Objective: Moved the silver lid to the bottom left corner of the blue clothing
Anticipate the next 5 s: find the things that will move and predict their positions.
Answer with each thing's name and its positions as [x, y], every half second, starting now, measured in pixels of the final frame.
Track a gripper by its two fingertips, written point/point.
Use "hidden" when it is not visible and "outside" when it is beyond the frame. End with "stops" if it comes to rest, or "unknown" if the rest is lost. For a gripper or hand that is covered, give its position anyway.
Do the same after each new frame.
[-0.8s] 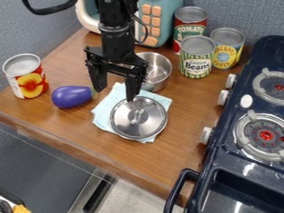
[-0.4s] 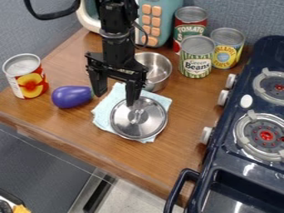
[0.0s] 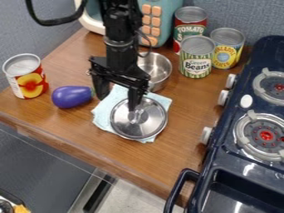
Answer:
silver lid: [138, 118] [138, 118] [139, 118] [139, 119] [137, 112] [134, 104] [134, 102] [133, 108] [125, 112] [125, 116] [122, 113]
black robot gripper: [102, 99]/[132, 110] [114, 112]/[143, 121] [118, 114]/[144, 122] [128, 119]/[141, 122] [131, 114]/[138, 115] [130, 105]/[136, 106] [130, 104]/[135, 104] [129, 112]/[134, 110] [123, 116]/[126, 113] [123, 119]/[126, 115] [120, 116]/[124, 112]

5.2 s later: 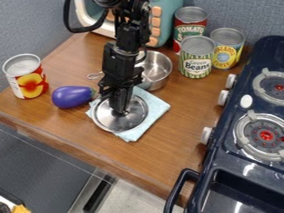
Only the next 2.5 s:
black robot gripper: [119, 114]/[123, 111] [118, 115]/[123, 111] [110, 114]/[124, 106] [102, 102]/[127, 87] [94, 92]/[126, 81] [88, 84]/[125, 79]

